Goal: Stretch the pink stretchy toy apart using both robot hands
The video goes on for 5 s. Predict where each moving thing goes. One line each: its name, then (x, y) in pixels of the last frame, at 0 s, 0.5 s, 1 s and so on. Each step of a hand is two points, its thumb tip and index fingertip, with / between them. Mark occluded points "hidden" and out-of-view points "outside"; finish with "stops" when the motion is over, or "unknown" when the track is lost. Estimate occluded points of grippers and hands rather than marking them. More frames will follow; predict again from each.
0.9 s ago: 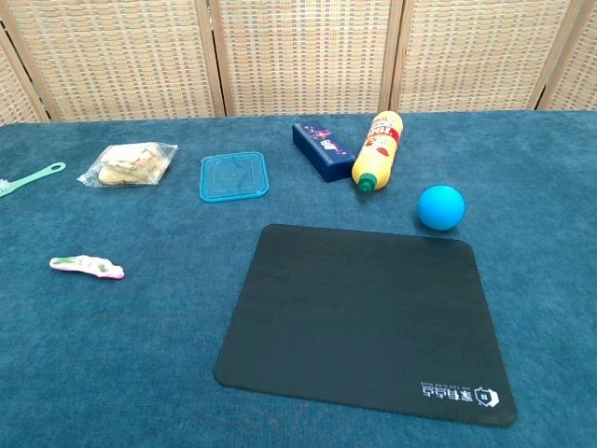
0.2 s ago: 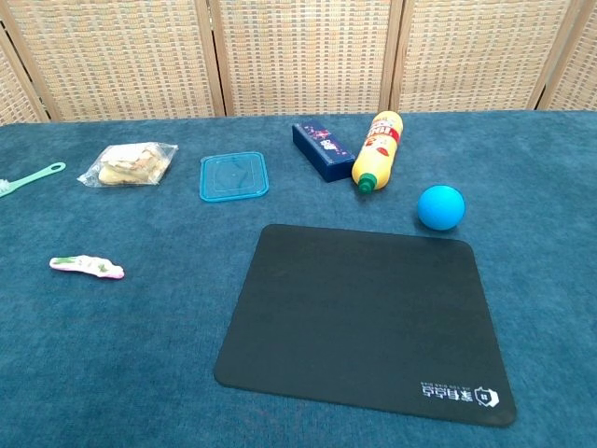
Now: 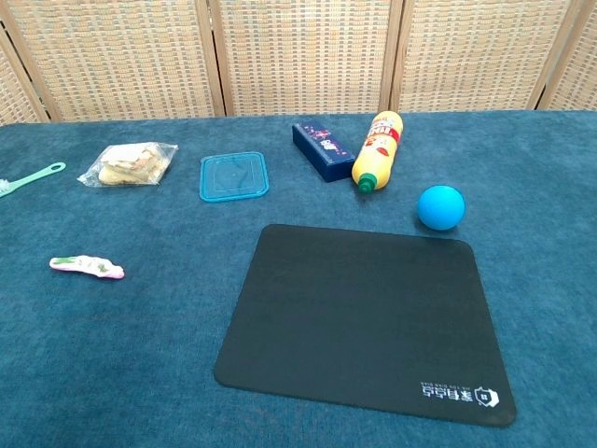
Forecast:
pink stretchy toy: (87, 266) (87, 266) (87, 266) (87, 266) (88, 266) (90, 263) (90, 261) (91, 250) (103, 217) (191, 164) (307, 169)
left robot hand: outside (26, 265)/(42, 236) (48, 275)/(61, 250) (58, 271)/(67, 253) (64, 270)/(71, 256) (70, 268)/(75, 256) (74, 266)/(75, 255) (76, 255)/(74, 245) (91, 228)/(88, 219) (184, 193)/(179, 177) (293, 199)/(287, 183)

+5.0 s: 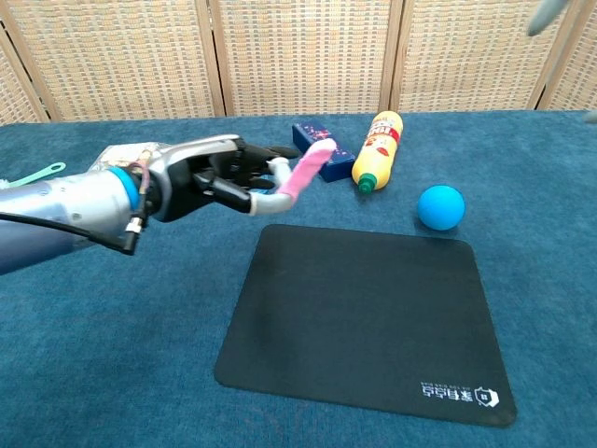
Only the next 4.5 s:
pink stretchy toy: (307, 169) (385, 155) (400, 164) (410, 167) (409, 163) (409, 161) (407, 159) (391, 154) (364, 130) (336, 96)
left robot hand: (293, 199)/(287, 183) (368, 190)/(359, 177) (381, 199)/(372, 188) (389, 203)/(381, 192) (390, 203)/(382, 192) (389, 201)/(380, 191) (382, 198)/(373, 189) (346, 192)/(338, 184) (265, 172)/(257, 164) (150, 140)/(145, 132)
right robot hand: (586, 119)/(531, 34) (483, 157)/(434, 94) (439, 179)/(402, 131) (425, 167)/(402, 133) (418, 161)/(409, 142) (418, 156)/(416, 145) (420, 150)/(421, 143) (430, 134)/(432, 127) (463, 105)/(465, 99) (513, 77)/(514, 71)

